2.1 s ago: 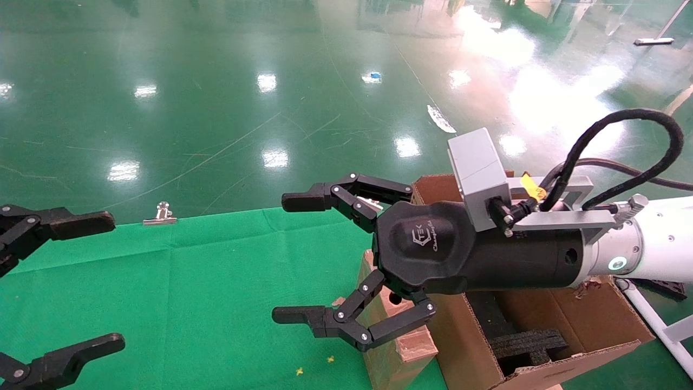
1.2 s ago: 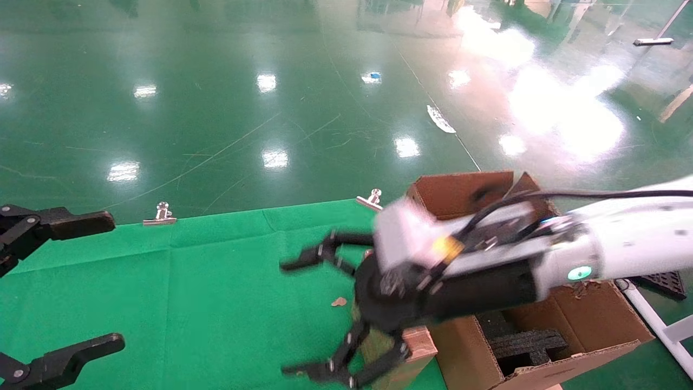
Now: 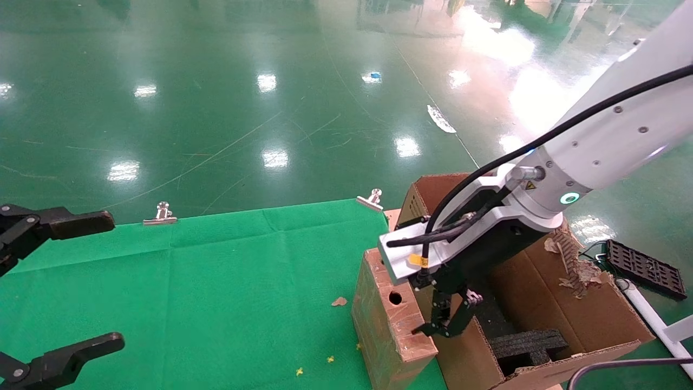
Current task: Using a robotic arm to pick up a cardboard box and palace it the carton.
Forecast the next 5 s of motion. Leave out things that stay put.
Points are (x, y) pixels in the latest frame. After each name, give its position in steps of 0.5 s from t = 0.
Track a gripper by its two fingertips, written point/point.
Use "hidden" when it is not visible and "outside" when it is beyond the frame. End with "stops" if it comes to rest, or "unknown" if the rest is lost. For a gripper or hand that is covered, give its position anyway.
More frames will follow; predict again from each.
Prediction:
small brown cardboard box: (392, 319) (392, 319) (392, 319) (392, 319) (392, 319) (394, 318) (397, 318) (419, 310) (470, 291) (521, 272) (548, 265)
robot's left gripper: outside/(25, 274) outside/(25, 274) outside/(25, 274) outside/(25, 274) outside/(25, 274) outside/(25, 274) (37, 385)/(33, 279) (54, 356)/(50, 294) (60, 331)/(59, 312) (60, 325)/(60, 318) (60, 335)/(58, 309)
robot's right gripper: (406, 329)/(382, 275) (424, 338)/(400, 285) (423, 332)/(409, 278) (397, 305)/(419, 267) (385, 330)/(412, 295) (389, 341)/(414, 306) (396, 342)/(415, 314) (386, 282)/(395, 270) (466, 153)/(473, 148) (547, 223)/(555, 220) (561, 265)/(569, 263)

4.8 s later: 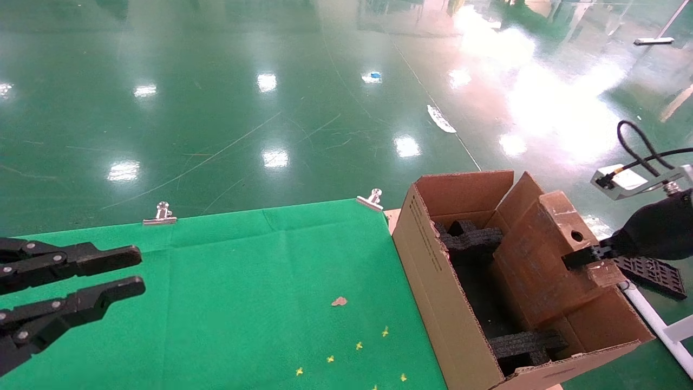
small brown cardboard box: (552, 261) (543, 270) (533, 281) (528, 289) (528, 289) (518, 291) (504, 296) stops
robot's left gripper: (60, 328)/(59, 315) (56, 351)/(52, 297) (40, 381)/(36, 281) outside/(25, 274) stops
robot's right gripper: (557, 257)/(564, 255) (558, 274)/(565, 272) (537, 296)/(544, 294) (529, 308)/(534, 307) (530, 301)/(538, 299) (525, 286)/(543, 280) (513, 203)/(541, 190) (492, 154)/(522, 133) (419, 175)/(442, 146) (354, 211)/(371, 171) (307, 259)/(317, 199)

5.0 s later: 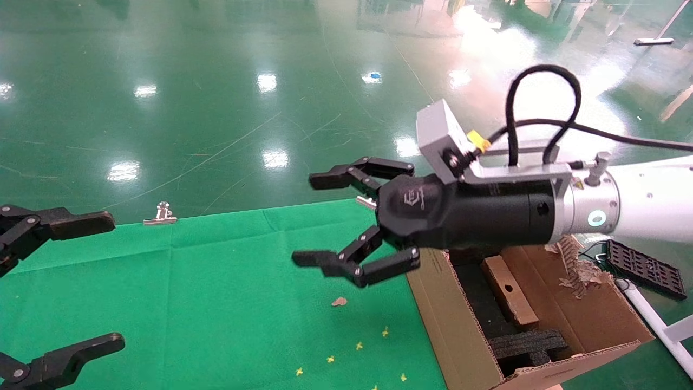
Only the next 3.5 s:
robot's right gripper: (307, 259)/(317, 199) (289, 316)/(292, 228) (288, 323)/(291, 231) (289, 319)/(292, 229) stops

